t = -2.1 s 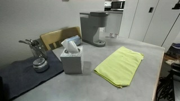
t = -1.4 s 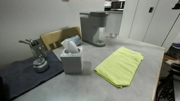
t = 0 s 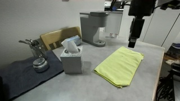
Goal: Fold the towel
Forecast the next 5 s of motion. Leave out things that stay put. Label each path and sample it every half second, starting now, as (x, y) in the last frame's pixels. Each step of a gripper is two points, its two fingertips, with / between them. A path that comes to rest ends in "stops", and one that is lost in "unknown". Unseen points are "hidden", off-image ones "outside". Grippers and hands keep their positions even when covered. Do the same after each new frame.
gripper: (130, 41)/(130, 47) (120, 49)/(116, 57) (116, 57)/(112, 66) (118, 62)/(111, 72) (116, 65)/(108, 74) (116, 68)/(108, 78) (114, 71)/(106, 81) (115, 71)/(108, 81) (115, 75)/(108, 86) (114, 77)/(108, 87) (110, 79)/(108, 84)

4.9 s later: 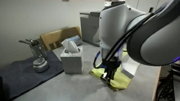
yellow-green towel: (119, 68) (118, 69) (116, 70) (116, 68) (117, 66) (117, 64) (117, 63) (119, 61) (123, 59) (124, 64) (123, 66)
gripper: (111, 79)/(108, 84) (109, 81)/(108, 81) (106, 82)/(105, 83) (104, 73)/(104, 74) (108, 70)/(108, 70) (110, 73)/(110, 73) (113, 61)/(113, 61) (125, 53)/(125, 52) (132, 51)/(133, 51) (139, 49)/(141, 49) (142, 51)/(150, 50)

